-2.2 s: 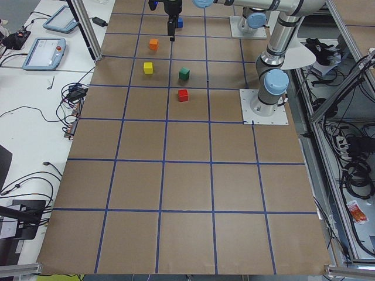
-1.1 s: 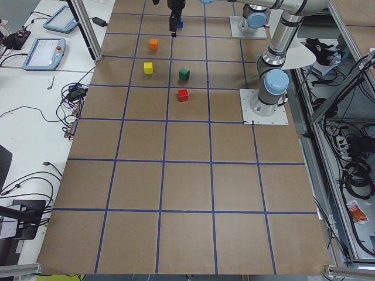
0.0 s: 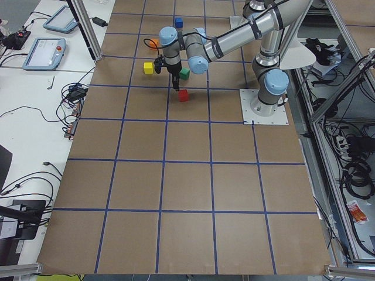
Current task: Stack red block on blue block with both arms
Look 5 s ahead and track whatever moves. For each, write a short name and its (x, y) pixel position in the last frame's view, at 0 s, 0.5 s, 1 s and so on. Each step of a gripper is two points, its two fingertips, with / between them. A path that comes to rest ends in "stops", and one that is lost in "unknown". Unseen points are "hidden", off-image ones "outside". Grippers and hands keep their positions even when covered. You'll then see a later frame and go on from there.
red block: (183, 95) (180, 93) (178, 92) (176, 90) (176, 78) (177, 66) (177, 55) stops
robot's left gripper: (178, 89)/(179, 77) (182, 97)/(181, 85) (182, 100)/(182, 92) (174, 93)/(175, 87) (164, 66)/(167, 60) (171, 53)/(173, 48) (177, 56)/(179, 51) (173, 57)/(176, 50) (164, 50)/(167, 40) (167, 43)/(171, 32) (174, 38)/(177, 27)

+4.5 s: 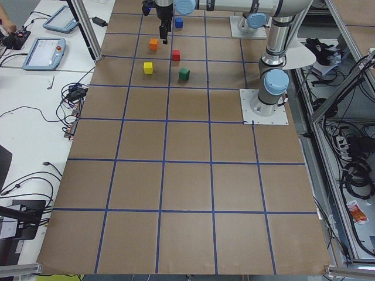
robot's left gripper: (168, 43)/(172, 31) (174, 39)/(177, 27) stops
robot's right gripper: outside outside outside outside (179, 5)/outside (176, 25)/(178, 17) (180, 37)/(182, 29) (180, 47)/(182, 40) (180, 55)/(182, 47) (180, 57)/(181, 49) (179, 56)/(180, 51)

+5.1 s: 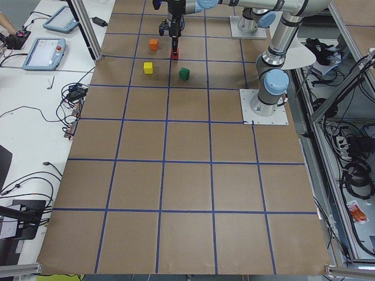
red block: (175, 54) (168, 33) (168, 18) hidden hidden hidden hidden (179, 17) stops
robot's right gripper: (179, 55)/(179, 50) (172, 38)/(174, 33) (172, 19)/(174, 15) (175, 9)/(175, 5) (179, 10)/(179, 6) (181, 13)/(180, 9) (181, 14)/(180, 10) (185, 16)/(183, 12) stops

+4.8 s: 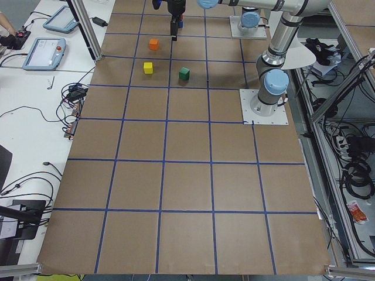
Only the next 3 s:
robot's right gripper: (184, 16)/(184, 13) (184, 17)/(184, 13) (184, 17)/(183, 10) (181, 9)/(180, 3) outside outside outside

